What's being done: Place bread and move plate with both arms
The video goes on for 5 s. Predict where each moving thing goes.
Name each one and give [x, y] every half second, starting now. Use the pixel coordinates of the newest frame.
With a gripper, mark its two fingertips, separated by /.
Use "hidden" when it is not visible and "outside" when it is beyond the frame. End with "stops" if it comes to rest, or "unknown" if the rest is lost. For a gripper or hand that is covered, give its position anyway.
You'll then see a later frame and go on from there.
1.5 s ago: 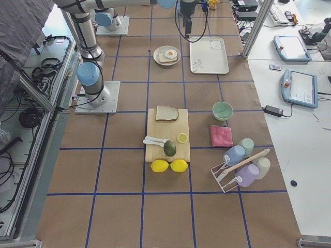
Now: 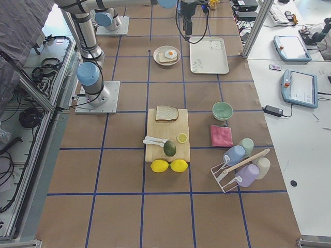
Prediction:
robot's right gripper: [185, 31]/[187, 41] [185, 31]/[187, 41] [185, 32]/[186, 41] [184, 32]/[186, 42] [184, 32]/[186, 42] [183, 33]/[184, 43] [183, 33]/[184, 43] [181, 39]/[183, 48] [169, 75]/[168, 84] [160, 96]/[158, 104] [159, 101]/[157, 108]

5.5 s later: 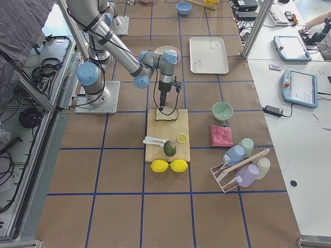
plain bread slice: [167, 114] [168, 114] [171, 109] [175, 104] [179, 80] [175, 67] [172, 54] [169, 55] stops
robot's left gripper: outside outside outside outside outside outside outside outside outside outside outside/[171, 2]
robot's right gripper: [161, 104]/[160, 110] [160, 107]/[160, 111] [160, 108]/[160, 109] [167, 99]/[167, 100] [175, 67]/[175, 67] [169, 45]/[169, 46] [166, 47]/[166, 48] [164, 48]/[164, 49] [166, 45]/[164, 49] [177, 36]/[175, 43] [188, 32]/[189, 41]

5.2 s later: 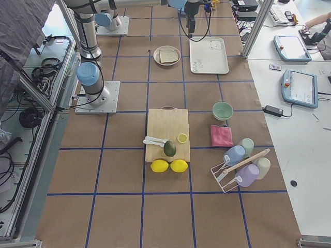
plain bread slice: [169, 56] [169, 56] [168, 55] [167, 53] [168, 54] [176, 53] [188, 49] [197, 51] [205, 52] stops
round cream plate: [167, 56] [167, 56] [167, 55] [166, 54] [167, 54] [174, 52] [186, 48] [195, 50] [203, 52] stops
bread slice with fried egg: [168, 56] [168, 56] [167, 56] [166, 55] [168, 55] [175, 54] [187, 50] [196, 51] [204, 53] stops
robot's left gripper: [169, 3]/[169, 10] [163, 26]/[165, 33] [160, 40]/[162, 46] [160, 45]/[162, 49] [162, 47]/[162, 48] [170, 44]/[170, 44] [183, 39]/[184, 39] [196, 42]/[196, 42] [198, 44]/[198, 45] [197, 37]/[201, 39] [188, 19]/[192, 22]
robot's right gripper: [188, 28]/[190, 37] [187, 28]/[191, 37] [183, 28]/[187, 38] [180, 31]/[183, 41] [179, 31]/[183, 41] [179, 31]/[183, 41] [183, 30]/[186, 39] stops

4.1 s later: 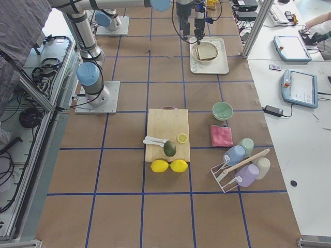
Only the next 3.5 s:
robot's left gripper: [198, 44]/[199, 45] [196, 33]/[201, 37] [185, 16]/[189, 19] [170, 2]/[173, 7] outside outside outside outside

